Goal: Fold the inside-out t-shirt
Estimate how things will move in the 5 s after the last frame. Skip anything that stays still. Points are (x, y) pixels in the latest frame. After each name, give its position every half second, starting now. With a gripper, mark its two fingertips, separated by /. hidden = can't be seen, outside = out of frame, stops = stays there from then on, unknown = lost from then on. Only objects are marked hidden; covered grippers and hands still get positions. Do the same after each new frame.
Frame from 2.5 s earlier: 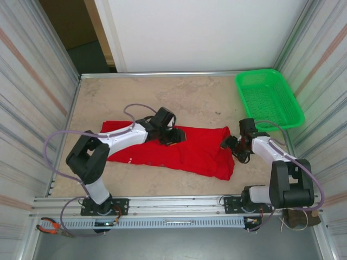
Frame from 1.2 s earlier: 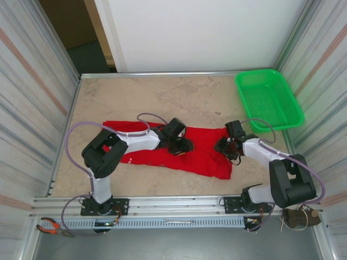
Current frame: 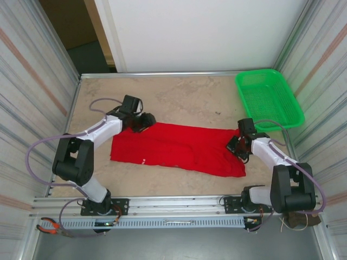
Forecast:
red t-shirt: (178, 147) (185, 148) (182, 148) (172, 147) (162, 147) (157, 147) (152, 147) (149, 148) stops
robot's left gripper: (149, 127)/(156, 123) (151, 154)/(158, 151) (133, 136)/(139, 132) (129, 134)/(135, 129) (116, 127)/(120, 121) (107, 129)/(111, 122) (112, 129)/(118, 121) (134, 143)/(145, 141) (131, 147)/(132, 146) (115, 173)/(117, 170) (124, 159)/(130, 151)
robot's right gripper: (230, 150)/(230, 151) (237, 144)/(238, 144) (230, 137)/(230, 137) (199, 131)/(199, 131) (158, 129)/(158, 129) (124, 135)/(132, 135) (159, 126)/(172, 127) (178, 150)/(190, 153) (177, 153)/(187, 157) (179, 153)/(189, 157) (172, 126)/(183, 128)

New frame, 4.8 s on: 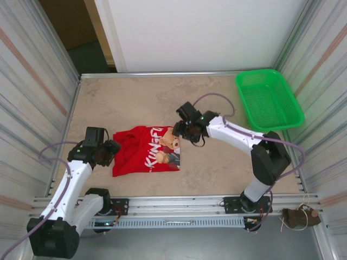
red t-shirt: (147, 150) (151, 148) (164, 144) (172, 141) (173, 140) (175, 139) stops
robot's left gripper: (113, 157)/(119, 149) (130, 164)/(136, 157) (151, 128)/(158, 123) (154, 108)/(162, 104) (157, 151)/(163, 149) (161, 160)/(163, 159) (167, 160)/(168, 160) (163, 158)/(171, 154) (156, 109)/(165, 107) (157, 112)/(166, 114) (164, 113)/(165, 114)
robot's right gripper: (177, 133)/(188, 137) (177, 135)/(177, 135) (198, 161)/(203, 164) (196, 124)/(208, 129) (179, 123)/(190, 123) (188, 118)/(188, 118) (196, 102)/(197, 102) (207, 105)/(213, 111) (194, 134)/(200, 137) (188, 146)/(192, 149) (189, 148)/(193, 150)

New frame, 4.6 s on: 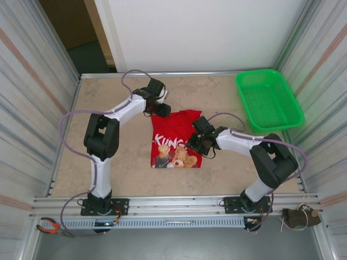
robot's left gripper: (158, 111)/(167, 114) (164, 113)/(165, 113) (154, 104)/(155, 104) (149, 108)/(159, 106) (165, 143)/(175, 141) (166, 152)/(175, 149) (167, 152)/(176, 149) (172, 151)/(180, 149) (171, 151)/(180, 149) (166, 157)/(175, 155) (146, 139)/(156, 134)
robot's right gripper: (188, 147)/(193, 149) (190, 149)/(194, 151) (190, 149)/(194, 151) (195, 140)/(199, 142) (190, 109)/(195, 111) (184, 112)/(190, 112) (191, 111)/(191, 111) (192, 101)/(192, 101) (199, 110)/(204, 111) (194, 146)/(197, 147) (202, 123)/(212, 130)

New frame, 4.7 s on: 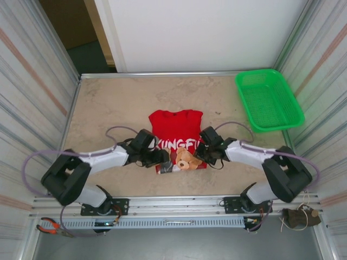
red t-shirt: (178, 141) (178, 142) (178, 143) (178, 143) (178, 143) (178, 143) (178, 135) (178, 116) (176, 93) (176, 126) (176, 126)
robot's left gripper: (160, 163)/(169, 160) (141, 120)/(152, 115) (145, 118)/(155, 113) (151, 122)/(161, 118) (156, 122)/(165, 118) (159, 125)/(166, 121) (161, 123)/(161, 122) (160, 96)/(160, 96) (158, 71)/(158, 71) (158, 130)/(158, 130) (158, 118)/(159, 118)
robot's right gripper: (196, 155)/(199, 157) (201, 105)/(213, 112) (193, 114)/(204, 119) (188, 118)/(199, 122) (188, 116)/(198, 121) (187, 119)/(192, 122) (192, 117)/(192, 118) (191, 95)/(192, 96) (195, 70)/(195, 70) (195, 130)/(196, 130) (196, 118)/(196, 118)

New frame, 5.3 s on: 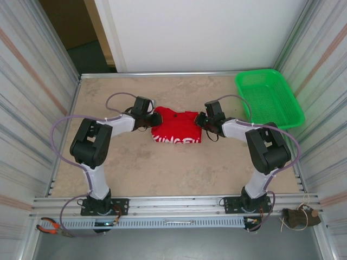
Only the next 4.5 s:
red t-shirt: (176, 126) (176, 127) (179, 128) (177, 127) (176, 127) (174, 127) (133, 109) (124, 109) (120, 108) (120, 108)
robot's left gripper: (159, 120)/(161, 120) (151, 107)/(163, 105) (162, 132)/(171, 128) (147, 114)/(160, 108) (157, 129)/(169, 125) (162, 126)/(162, 126) (119, 109)/(119, 108) (91, 105)/(107, 98) (101, 122)/(121, 120) (105, 124)/(123, 125)
robot's right gripper: (197, 120)/(200, 121) (198, 114)/(202, 116) (196, 133)/(198, 135) (192, 111)/(195, 113) (193, 126)/(196, 128) (193, 122)/(198, 126) (220, 110)/(227, 117) (233, 121)/(248, 133) (246, 130)/(265, 138) (236, 123)/(254, 127)

